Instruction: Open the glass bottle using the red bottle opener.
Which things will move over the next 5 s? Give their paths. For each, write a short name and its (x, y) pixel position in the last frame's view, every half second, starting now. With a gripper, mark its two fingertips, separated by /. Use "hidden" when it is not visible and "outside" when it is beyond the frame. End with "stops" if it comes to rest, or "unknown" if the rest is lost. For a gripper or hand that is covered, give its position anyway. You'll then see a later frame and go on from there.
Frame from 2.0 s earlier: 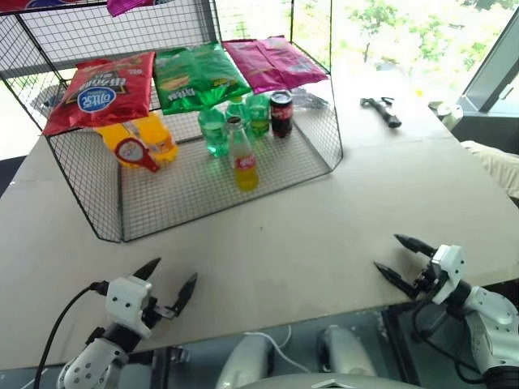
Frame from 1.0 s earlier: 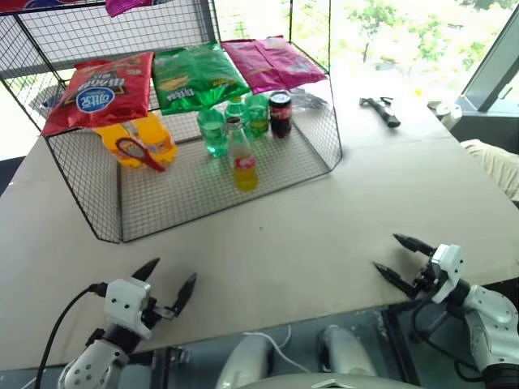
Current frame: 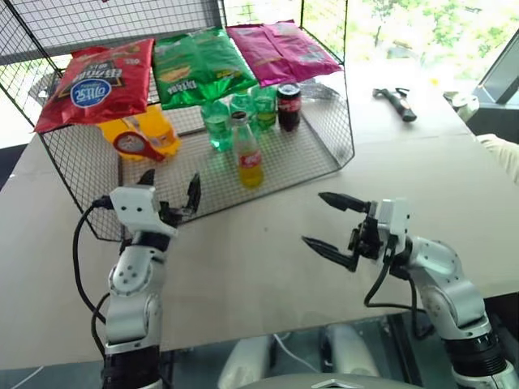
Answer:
red bottle opener: (137, 146) (139, 146) (139, 146) (139, 145) (139, 146) (133, 148) (152, 152) (205, 175) (281, 211) (282, 220) (284, 227)
left gripper: (153, 169)/(198, 173) (124, 156)/(170, 156) (117, 154)/(161, 149) (119, 152)/(159, 146) (115, 146)/(152, 139) (127, 142)/(140, 138) (153, 142)/(160, 141) (211, 165)/(217, 165) (293, 203)/(298, 204) (295, 211)/(300, 213) (297, 218)/(302, 220)
right gripper: (318, 194)/(302, 237) (313, 189)/(296, 231) (312, 189)/(294, 231) (311, 189)/(292, 232) (311, 189)/(292, 230) (310, 188)/(291, 230) (310, 187)/(290, 229) (297, 212)/(284, 251) (276, 253)/(271, 288) (273, 259)/(268, 291) (268, 262)/(265, 276)

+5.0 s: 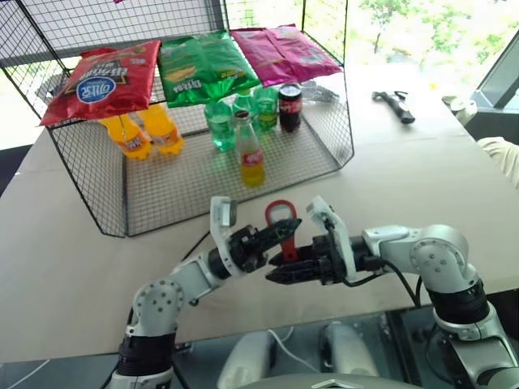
red bottle opener: (284, 227) (284, 231) (305, 229) (333, 202) (357, 164) (354, 141) (349, 142) (352, 140) (354, 139) stops
glass bottle of orange soda: (249, 152) (249, 152) (249, 152) (249, 152) (249, 152) (247, 149) (245, 148) (255, 164) (265, 180) (271, 195) (272, 199)
metal bottle cap: (241, 115) (241, 115) (242, 114) (242, 114) (242, 113) (238, 111) (235, 111) (247, 126) (260, 142) (268, 160) (269, 166)
left gripper: (297, 218)/(302, 220) (298, 223)/(303, 224) (284, 209)/(292, 216) (252, 182)/(271, 194) (213, 148)/(249, 170) (215, 143)/(251, 157) (225, 139)/(258, 150) (240, 154)/(270, 166) (255, 169)/(283, 182) (266, 183)/(293, 198) (265, 168)/(299, 190)
right gripper: (268, 262)/(265, 276) (268, 271)/(267, 274) (290, 262)/(288, 266) (323, 223)/(324, 226) (354, 173)/(358, 175) (354, 143)/(359, 142) (349, 144)/(354, 143) (351, 143)/(356, 141) (353, 141)/(358, 139) stops

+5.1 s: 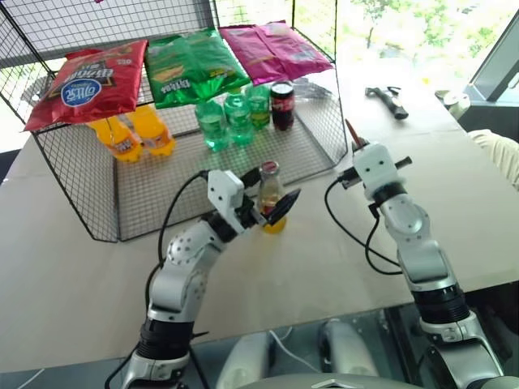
red bottle opener: (357, 138) (357, 139) (349, 136) (316, 157) (291, 173) (285, 173) (283, 173) (278, 163) (273, 152) (280, 140) (313, 133)
glass bottle of orange soda: (272, 200) (271, 200) (272, 203) (272, 203) (272, 203) (272, 203) (272, 203) (274, 201) (276, 199) (278, 197) (283, 194)
left gripper: (264, 165)/(300, 189) (274, 158)/(305, 186) (268, 174)/(298, 189) (268, 174)/(297, 189) (268, 174)/(297, 189) (268, 174)/(297, 189) (268, 173)/(295, 189) (268, 173)/(296, 188) (268, 172)/(298, 188) (270, 171)/(300, 186) (276, 167)/(307, 181)
right gripper: (355, 140)/(360, 138) (354, 141)/(359, 139) (348, 139)/(353, 136) (316, 152)/(319, 147) (293, 161)/(295, 155) (288, 164)/(290, 158) (285, 167)/(288, 162) (281, 148)/(282, 142) (276, 128)/(277, 123) (285, 118)/(285, 112) (319, 129)/(321, 122)

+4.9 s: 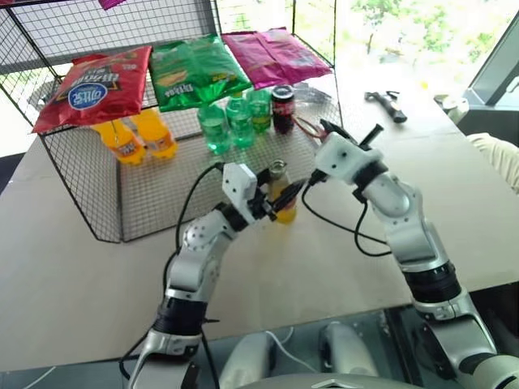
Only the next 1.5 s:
red bottle opener: (311, 130) (318, 142) (328, 190) (316, 227)
left gripper: (276, 167)/(307, 179) (277, 168)/(307, 190) (268, 194)/(289, 220) (224, 230)/(250, 253)
right gripper: (318, 126)/(320, 119) (324, 140)/(326, 135) (328, 200)/(333, 196) (354, 222)/(383, 203)

